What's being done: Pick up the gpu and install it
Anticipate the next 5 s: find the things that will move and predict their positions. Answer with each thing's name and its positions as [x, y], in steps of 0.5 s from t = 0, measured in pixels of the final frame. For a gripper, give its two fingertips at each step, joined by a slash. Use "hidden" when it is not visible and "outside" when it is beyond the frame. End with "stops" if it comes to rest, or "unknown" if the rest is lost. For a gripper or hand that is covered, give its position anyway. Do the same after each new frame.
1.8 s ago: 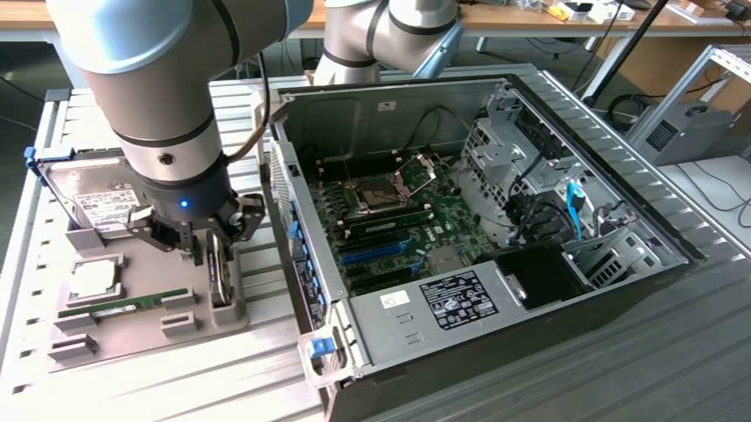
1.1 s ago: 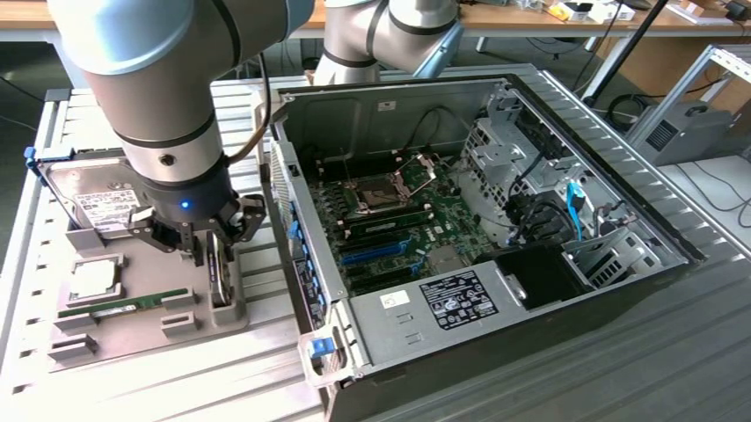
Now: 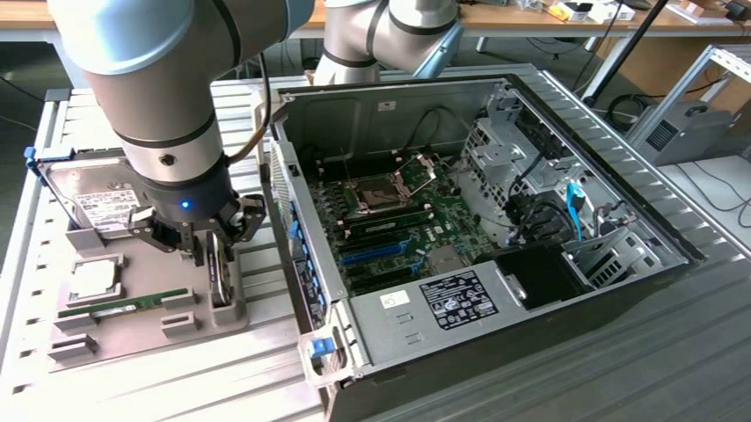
graphics card: [218, 259] [218, 259] [218, 259] [218, 259] [218, 259] [218, 259] [218, 257] [217, 254] [215, 250] [213, 245] [211, 241]
gripper: [229, 253]/[202, 257] [227, 253]/[204, 257] [223, 254]/[209, 256] [223, 254]/[209, 256] [223, 254]/[209, 256] [223, 254]/[208, 256] [223, 253]/[208, 256] [222, 249]/[207, 252] [221, 245]/[206, 248] [219, 240]/[204, 243] [218, 234]/[202, 237]

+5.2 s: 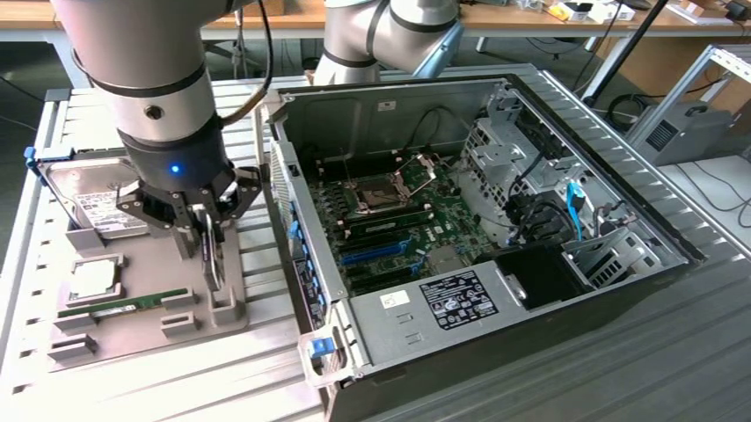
graphics card: [210, 239] [206, 226] [202, 214] [197, 200] [192, 185] [188, 171] [184, 158] [180, 145] [177, 135] stops
gripper: [217, 232]/[201, 234] [214, 221]/[198, 224] [211, 208]/[194, 211] [207, 196]/[190, 199] [202, 175]/[183, 178] [197, 160]/[178, 162] [194, 146]/[173, 148] [189, 130]/[168, 132] [188, 124]/[166, 126] stops

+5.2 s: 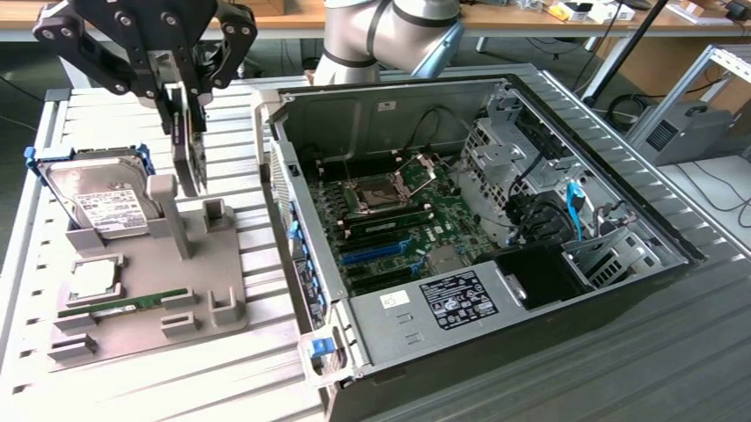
graphics card: [185, 134] [197, 132] [209, 130] [221, 129] [229, 127] [241, 125] [253, 124] [265, 123] [278, 123] [291, 122] [303, 121]
gripper: [195, 123]/[173, 125] [208, 121]/[187, 123] [217, 120]/[196, 122] [229, 119]/[209, 121] [237, 118]/[217, 120] [246, 117]/[226, 119] [258, 116]/[238, 118] [271, 115]/[251, 116] [286, 113]/[267, 115] [296, 112]/[278, 114] [305, 111]/[287, 113]

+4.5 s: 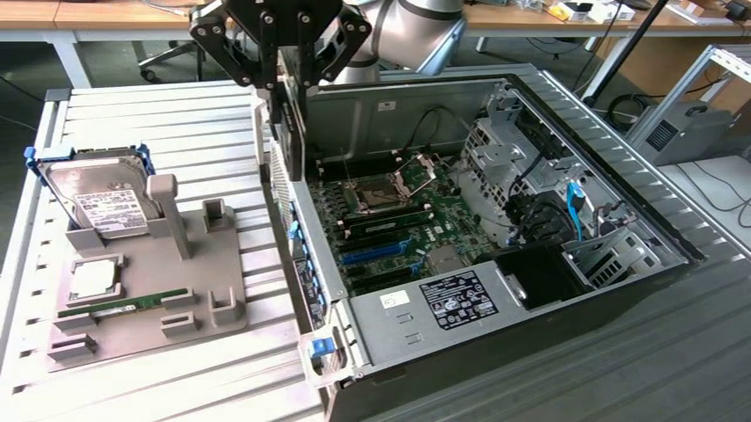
graphics card: [291, 122] [303, 121] [309, 121] [312, 121] [326, 120] [342, 118] [355, 116] [368, 115] [383, 113] [397, 111] [414, 109]
gripper: [296, 112]/[278, 114] [305, 111]/[287, 113] [314, 110]/[295, 112] [314, 110]/[296, 112] [326, 109]/[308, 110] [344, 107]/[326, 108] [362, 105]/[345, 106] [374, 103]/[357, 105] [385, 102]/[369, 103] [406, 100]/[390, 101] [419, 99]/[403, 100]

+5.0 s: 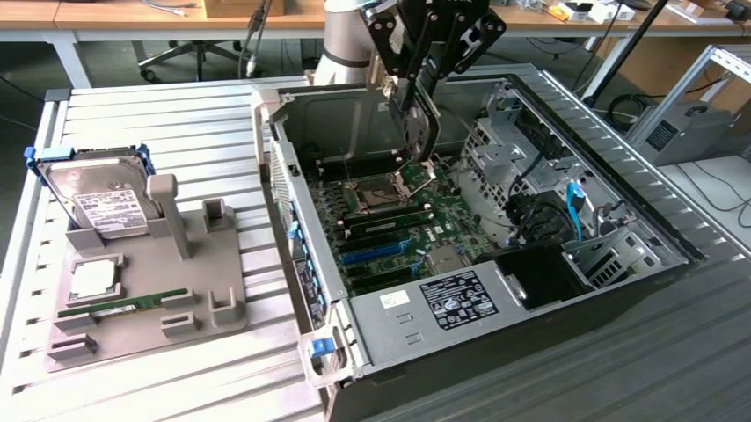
graphics card: [414, 109] [423, 108] [431, 107] [440, 105] [445, 105] [450, 104] [455, 103] [461, 102] [470, 100] [480, 99] [489, 97]
gripper: [419, 99]/[403, 100] [429, 97]/[414, 98] [439, 96]/[425, 97] [447, 95]/[433, 96] [448, 95]/[434, 96] [451, 95]/[436, 95] [459, 94]/[445, 94] [470, 93]/[456, 93] [480, 91]/[466, 92] [493, 90]/[479, 91] [501, 89]/[488, 90]

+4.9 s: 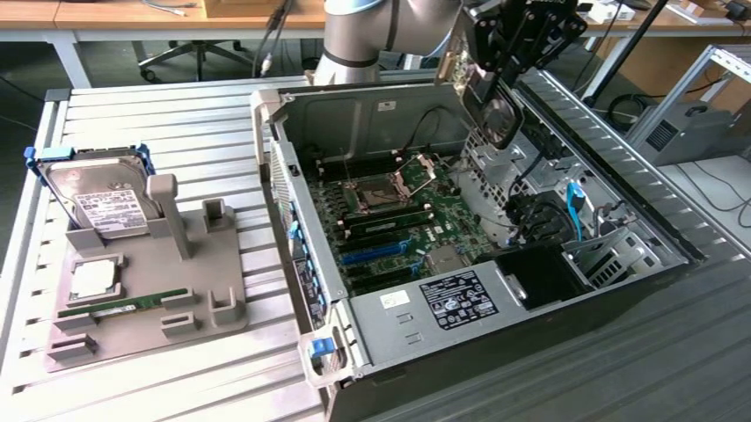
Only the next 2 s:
gripper: [500, 89]/[487, 90] [507, 88]/[494, 89] [514, 88]/[501, 88] stops

